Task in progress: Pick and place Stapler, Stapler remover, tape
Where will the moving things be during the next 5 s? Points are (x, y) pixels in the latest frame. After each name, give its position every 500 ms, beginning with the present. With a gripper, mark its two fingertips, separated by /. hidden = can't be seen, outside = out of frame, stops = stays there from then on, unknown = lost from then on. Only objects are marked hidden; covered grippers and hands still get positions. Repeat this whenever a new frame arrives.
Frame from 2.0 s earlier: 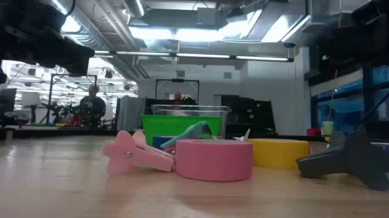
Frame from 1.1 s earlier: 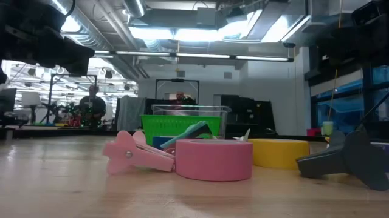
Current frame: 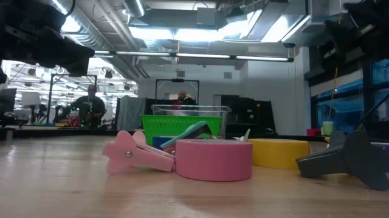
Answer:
robot's right gripper: (348, 0)/(328, 17) outside outside outside outside outside (335, 54)/(313, 66) outside/(365, 85) outside outside outside

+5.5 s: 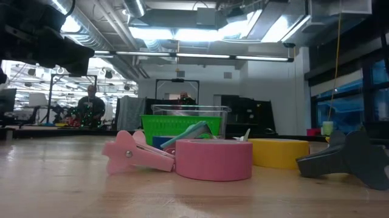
purple tape roll: hidden hidden (184, 12) (186, 56) (187, 100) hidden hidden hidden hidden hidden hidden
robot's right gripper: outside outside (179, 12)/(177, 14) (175, 83)/(174, 83) (182, 117)/(182, 117) (184, 125)/(184, 124) (190, 124)/(190, 123) (175, 86)/(176, 90) (170, 56)/(165, 68) outside/(161, 20) (210, 27)/(188, 51)

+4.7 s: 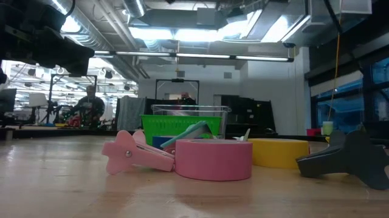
pink tape roll: (213, 160) (213, 160) (213, 160) (214, 160) (201, 125) (180, 66) (167, 31) hidden (145, 12) (163, 53) (175, 73)
robot's right gripper: outside/(167, 2) (230, 98)/(205, 104) (215, 133)/(193, 131) (243, 155)/(211, 147) (236, 182)/(218, 173) (240, 158)/(231, 157) outside outside (148, 19)/(146, 21) (163, 55)/(162, 56) (174, 78)/(173, 78)

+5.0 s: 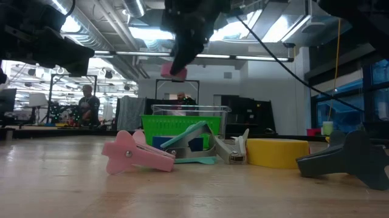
pink tape roll: (174, 71) (186, 97) (191, 111) (190, 112) hidden hidden hidden hidden hidden hidden hidden
robot's right gripper: (173, 75)/(172, 76) (186, 103)/(186, 103) (188, 115)/(188, 115) (188, 115)/(187, 115) (189, 114)/(188, 116) (191, 93)/(191, 98) (189, 62)/(185, 70) (203, 9)/(187, 27) outside outside (281, 121)/(259, 118)

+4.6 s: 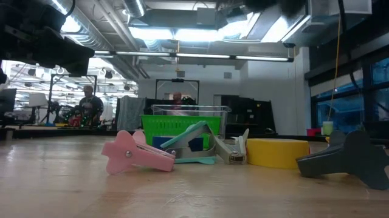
yellow tape roll: (278, 153) (278, 153) (278, 153) (277, 152) (274, 150) hidden hidden hidden (160, 23) (172, 49) (181, 62)
robot's right gripper: outside/(282, 24) (282, 130)/(264, 128) (290, 157)/(278, 156) (272, 165)/(267, 162) (278, 164)/(275, 163) (221, 22)/(216, 29) outside outside (151, 25)/(151, 27) (170, 53)/(170, 53) (178, 61)/(178, 62)

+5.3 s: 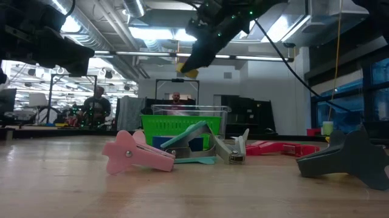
yellow tape roll: (187, 70) (187, 77) (193, 99) (203, 117) hidden hidden hidden hidden hidden hidden hidden
teal staple remover: (190, 144) (190, 144) (190, 144) (190, 144) (190, 144) (190, 144) (190, 144) (190, 144) (213, 146) (235, 147) (235, 147)
white staple remover: (232, 148) (232, 148) (232, 148) (232, 148) (232, 148) (232, 148) (232, 148) (232, 148) (241, 148) (250, 148) (250, 148)
robot's right gripper: (181, 72)/(182, 73) (182, 79)/(182, 79) (189, 101)/(189, 102) (200, 121)/(199, 122) (198, 113)/(197, 115) (177, 75)/(175, 80) (179, 51)/(170, 61) (167, 50)/(169, 62) (168, 130)/(174, 129) (167, 170)/(172, 164) (173, 165)/(173, 164)

